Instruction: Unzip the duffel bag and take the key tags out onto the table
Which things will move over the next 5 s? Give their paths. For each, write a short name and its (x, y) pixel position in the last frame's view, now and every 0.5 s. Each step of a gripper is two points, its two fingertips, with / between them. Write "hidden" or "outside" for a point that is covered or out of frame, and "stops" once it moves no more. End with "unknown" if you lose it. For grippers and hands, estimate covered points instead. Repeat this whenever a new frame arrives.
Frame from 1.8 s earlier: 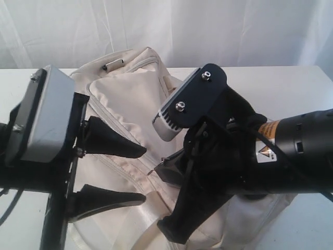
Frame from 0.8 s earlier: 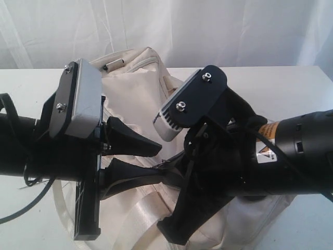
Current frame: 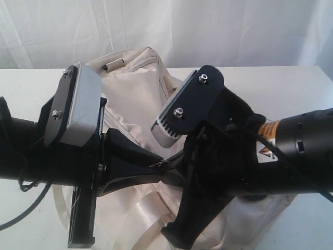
beige duffel bag: (168, 160) (168, 160) (168, 160) (168, 160) (169, 160) (174, 161) (191, 164) (196, 166) stops
robot's left gripper: (158, 160)/(161, 174) (158, 163)/(159, 169) (160, 161)/(161, 166) (155, 158)/(156, 162) (140, 151)/(141, 155) (104, 115)/(106, 118) (95, 109)/(97, 112) (123, 129)/(125, 132) (87, 162)/(88, 166) (93, 136)/(95, 139) (94, 133)/(95, 136)
robot's right gripper: (162, 178)/(163, 176) (172, 177)/(173, 175) (177, 218)/(198, 164) (171, 209)/(183, 176) (180, 197)/(181, 194) (205, 200)/(206, 197) (281, 166)/(282, 163) (256, 171)/(284, 135) (135, 187)/(163, 146) (118, 183)/(131, 149) (118, 176)/(127, 148)

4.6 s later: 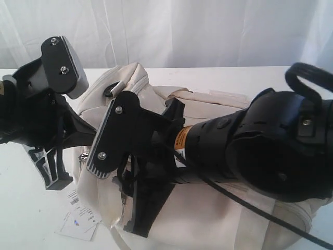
beige duffel bag: (197, 167) (197, 167) (197, 167) (197, 167) (197, 168) (197, 168) (197, 168) (197, 168) (198, 165) (200, 160) (201, 157)
robot's left gripper: (93, 134)/(95, 137) (94, 133)/(95, 136) (94, 133)/(95, 136) (106, 106)/(108, 109) (147, 64)/(150, 66) (115, 34)/(145, 66) (25, 101)/(27, 103) (56, 164)/(58, 166) (61, 162)/(63, 164) (63, 161)/(65, 162) (70, 157)/(71, 159)
robot's right gripper: (117, 183)/(130, 150) (120, 174)/(128, 147) (132, 167)/(133, 164) (139, 181)/(140, 179) (145, 192)/(145, 189) (147, 202)/(148, 198) (164, 188)/(180, 145) (187, 207)/(199, 165) (202, 138)/(204, 134) (217, 48)/(218, 47) (232, 26)/(242, 18)

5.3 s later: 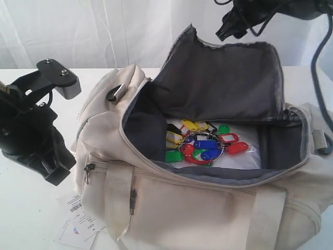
ring of colourful key tags: (203, 144) (203, 144) (203, 144) (203, 144) (203, 144) (203, 144) (203, 145) (199, 114) (156, 53) (77, 41) (26, 74)
robot's left gripper: (70, 161)/(72, 163) (74, 163)/(75, 164) (82, 139)/(83, 140) (184, 106)/(186, 107) (197, 130)/(211, 144) (211, 140)/(244, 169) (217, 156)/(229, 166) (210, 130)/(219, 137) (186, 68)/(196, 77) outside/(89, 1) (12, 111)/(23, 119)
robot's right gripper: (237, 30)/(264, 7) (284, 8)/(285, 7) (308, 87)/(308, 87) outside outside stops

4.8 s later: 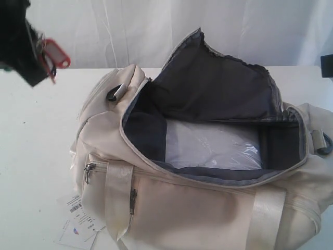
ring of colourful key tags: (24, 54) (30, 104) (36, 155) (38, 177) stops
robot's left gripper: (24, 56)/(35, 66) (13, 165)/(24, 170) (50, 168)/(59, 170) (40, 150)/(67, 157) outside outside outside outside outside outside outside

